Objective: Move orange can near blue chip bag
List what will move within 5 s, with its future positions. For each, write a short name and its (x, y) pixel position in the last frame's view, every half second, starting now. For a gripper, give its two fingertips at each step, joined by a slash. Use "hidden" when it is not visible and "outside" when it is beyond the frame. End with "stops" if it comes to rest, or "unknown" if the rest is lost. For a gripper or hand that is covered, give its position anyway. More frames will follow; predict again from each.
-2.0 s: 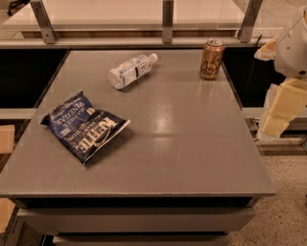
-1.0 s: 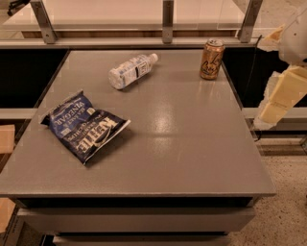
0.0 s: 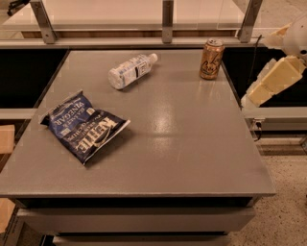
robot gripper with yellow fingers: (245, 105)/(264, 42) (236, 96)/(271, 47) (228, 90)/(268, 53) (220, 87)/(261, 58) (213, 88)/(254, 60) (202, 77)/(240, 53) (199, 65)/(230, 49) (201, 61)/(229, 47) (202, 60)/(226, 46) (202, 58)/(223, 45) (200, 55)/(219, 43)

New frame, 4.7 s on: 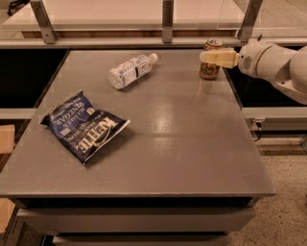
robot gripper with yellow fingers: (201, 57)/(222, 44) (199, 55)/(217, 43) (196, 53)/(213, 42) (193, 52)/(209, 41) (191, 53)/(207, 41) (189, 54)/(205, 42) (192, 53)/(204, 43) (194, 52)/(203, 44) (194, 51)/(202, 45) (195, 50)/(202, 44) (196, 48)/(202, 41)

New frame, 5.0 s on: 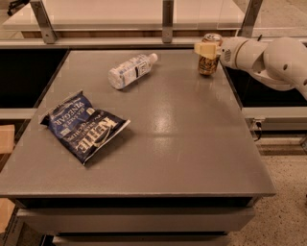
orange soda can: (210, 54) (214, 50) (219, 45) (223, 41) (223, 39) (221, 37) (219, 36) (212, 44) (207, 56) (204, 65) (199, 70)
robot gripper with yellow fingers: (196, 48)/(202, 41) (200, 43)/(207, 36) (204, 38)/(212, 31) (208, 33)/(217, 26) (207, 31)/(216, 23) (204, 29)/(215, 20) (202, 29)/(213, 19) (195, 37)/(206, 26) (190, 48)/(201, 37) (185, 56)/(197, 45) (179, 62)/(191, 50)

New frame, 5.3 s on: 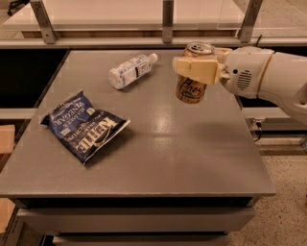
orange soda can: (195, 73) (185, 78) (175, 84) (171, 88) (166, 93) (159, 98) (153, 103) (149, 108) (148, 113) (146, 118) (144, 121)
robot gripper with yellow fingers: (175, 65)/(186, 53) (165, 70)/(176, 58) (154, 76)/(165, 63) (150, 81)/(161, 67) (145, 86)/(156, 72) (139, 93)/(150, 77) (132, 99)/(143, 84) (128, 105)/(140, 89) (127, 111)/(138, 94) (125, 116)/(136, 98) (123, 120)/(136, 100)

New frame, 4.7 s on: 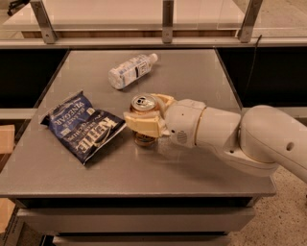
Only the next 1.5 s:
robot gripper with yellow fingers: (125, 118)/(136, 100) (121, 121)/(135, 99) (118, 123)/(135, 99) (116, 124)/(135, 98)

